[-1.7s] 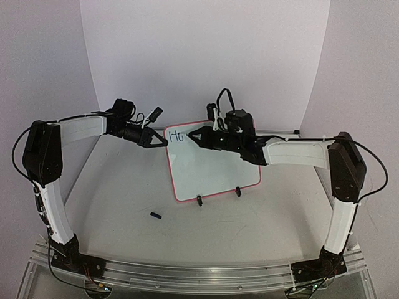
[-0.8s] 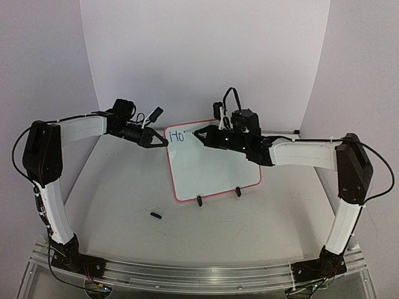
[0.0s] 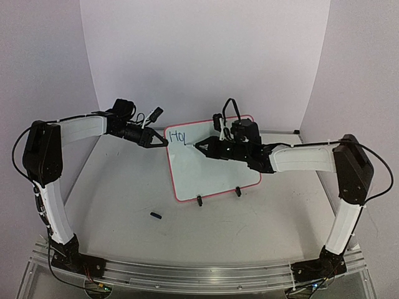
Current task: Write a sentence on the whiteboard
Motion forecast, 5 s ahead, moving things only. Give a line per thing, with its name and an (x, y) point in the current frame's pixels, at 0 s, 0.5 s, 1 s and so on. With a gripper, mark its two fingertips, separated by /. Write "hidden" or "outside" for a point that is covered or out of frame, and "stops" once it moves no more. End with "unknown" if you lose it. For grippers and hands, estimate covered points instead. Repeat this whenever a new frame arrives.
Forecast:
white marker pen: (196, 146) (196, 138) (196, 132) (198, 134) (201, 135) (200, 138) (202, 137) (203, 138) (204, 140) (205, 138) (206, 136)
right gripper: (195, 146)/(195, 144) (194, 139)/(195, 137) (194, 133)/(195, 130) (195, 135)/(196, 132) (199, 136)/(199, 133) (197, 139)/(198, 136) (199, 138)/(200, 136) (201, 139)/(201, 137) (201, 141)/(202, 139) (203, 139)/(203, 137) (203, 137)/(204, 135)

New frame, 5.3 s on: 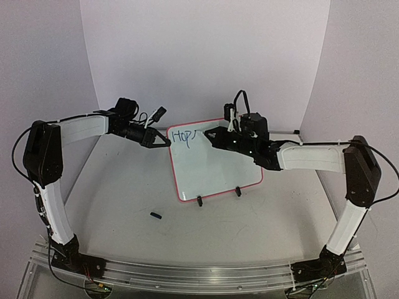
white marker pen: (206, 133) (204, 134) (204, 143) (209, 142) (214, 132) (226, 131) (226, 133) (226, 128) (224, 124) (223, 130) (224, 142)
right gripper: (203, 134)/(204, 131) (201, 136)/(202, 133) (201, 144)/(202, 141) (206, 143)/(207, 140) (212, 133)/(213, 131) (224, 132)/(224, 130) (224, 134)/(224, 132) (224, 130)/(225, 127) (223, 125)/(223, 123) (221, 131)/(222, 129) (222, 143)/(222, 141)

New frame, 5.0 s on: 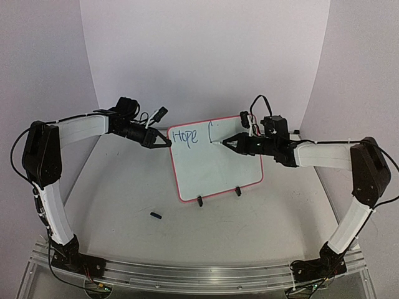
white marker pen: (224, 143) (223, 140) (223, 136) (223, 133) (227, 131) (229, 132) (229, 135) (228, 138) (230, 137) (229, 132) (230, 131)
right gripper: (222, 144)/(223, 141) (221, 141)/(222, 139) (221, 137)/(222, 135) (221, 135)/(221, 132) (224, 133)/(225, 130) (226, 133)/(227, 130) (227, 136)/(227, 134) (226, 139)/(226, 137) (227, 138)/(228, 136) (228, 134)/(228, 131) (228, 132)/(228, 129)

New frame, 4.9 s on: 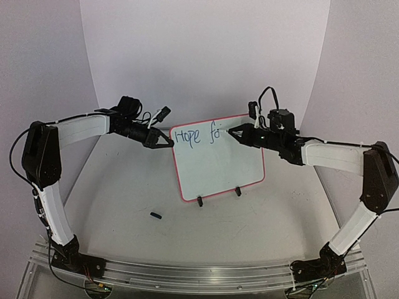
white marker pen: (229, 131) (231, 129) (232, 129) (234, 138) (234, 136) (234, 133) (235, 133) (237, 131) (241, 126) (249, 125) (255, 125)
right gripper: (228, 132)/(228, 130) (229, 130)/(229, 128) (230, 130)/(231, 128) (232, 140)/(232, 137) (231, 137)/(232, 135) (232, 134)/(233, 132) (234, 133)/(234, 131) (235, 132)/(236, 129) (239, 128)/(240, 125) (247, 125)/(248, 123) (254, 126)/(255, 123)

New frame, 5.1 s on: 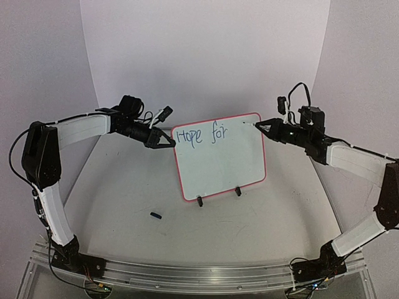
white marker pen: (256, 125) (252, 126) (249, 127) (248, 136) (249, 130) (251, 131) (251, 136) (251, 136) (255, 130) stops
right gripper: (254, 126)/(256, 123) (250, 127)/(252, 124) (246, 127)/(248, 125) (246, 138)/(247, 135) (247, 131)/(247, 129) (249, 132)/(250, 129) (249, 137)/(250, 134) (249, 137)/(250, 135) (253, 131)/(254, 129) stops

